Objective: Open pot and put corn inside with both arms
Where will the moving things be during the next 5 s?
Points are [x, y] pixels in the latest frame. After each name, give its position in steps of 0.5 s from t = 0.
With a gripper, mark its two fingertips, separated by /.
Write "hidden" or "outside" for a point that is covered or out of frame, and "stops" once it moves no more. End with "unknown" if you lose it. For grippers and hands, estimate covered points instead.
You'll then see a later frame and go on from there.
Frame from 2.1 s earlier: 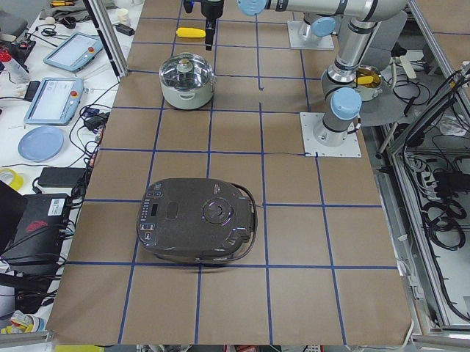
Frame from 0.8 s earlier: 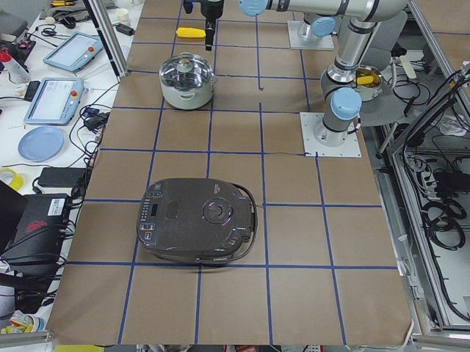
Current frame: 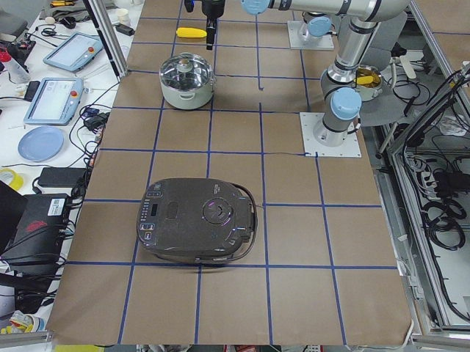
robot's left gripper: [209, 51]/[210, 35] [209, 50]/[210, 34] [208, 50]/[210, 34] [208, 51]/[209, 35] [208, 52]/[209, 36] [208, 52]/[209, 36] [208, 52]/[209, 37] [206, 57]/[207, 41] [190, 62]/[191, 47] [179, 64]/[179, 50] [178, 72]/[179, 59]
robot's right gripper: [201, 2]/outside [191, 22]/[193, 13] [187, 33]/[189, 24] [185, 36]/[188, 27] [188, 38]/[189, 29] [189, 39]/[190, 32] [188, 37]/[189, 31] [188, 35]/[188, 32] [185, 27]/[185, 24] [182, 23]/[182, 20] [182, 23]/[182, 20]

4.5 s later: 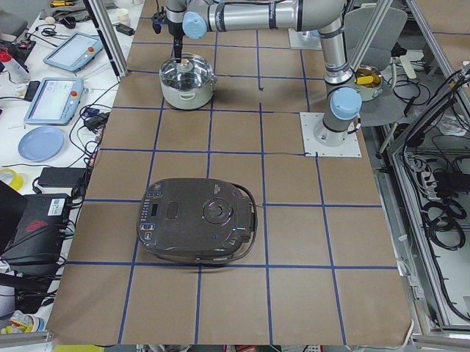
glass pot lid: [186, 70] [186, 70] [186, 70] [185, 71] [182, 72] [180, 73] [179, 94] [179, 106] [178, 116] [178, 127] [182, 139]
robot's left gripper: [179, 64]/[179, 50] [178, 72]/[179, 59] [182, 75]/[183, 63] [184, 72]/[184, 64] [182, 66]/[182, 59] [176, 71]/[177, 64] [175, 91]/[176, 83] [177, 106]/[178, 97] [180, 111]/[181, 102] [174, 123]/[176, 114] [177, 140]/[181, 131]
robot's right gripper: [182, 23]/[182, 20] [182, 23]/[182, 20] [183, 23]/[183, 20] [184, 23]/[184, 20] [184, 23]/[184, 20] [188, 23]/[188, 20] [189, 32]/[190, 29] [184, 51]/[186, 47] [181, 65]/[183, 60] [180, 68]/[183, 61] [182, 60]/[184, 51]

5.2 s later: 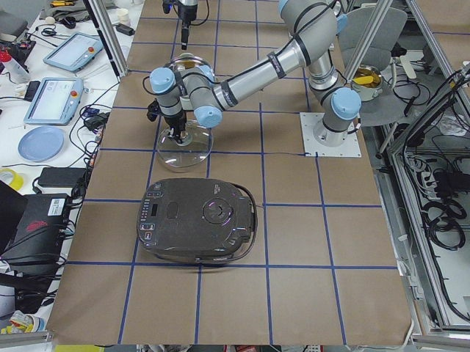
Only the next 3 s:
glass pot lid: [184, 144] [189, 147] [194, 150] stops
robot's left gripper: [181, 144]/[184, 135] [191, 150]/[194, 141] [190, 151]/[195, 137] [185, 130]/[192, 113] [189, 91]/[194, 74] [196, 79]/[199, 63] [200, 72]/[201, 57]
robot's right gripper: [185, 49]/[187, 39] [198, 7]/outside outside outside outside outside outside

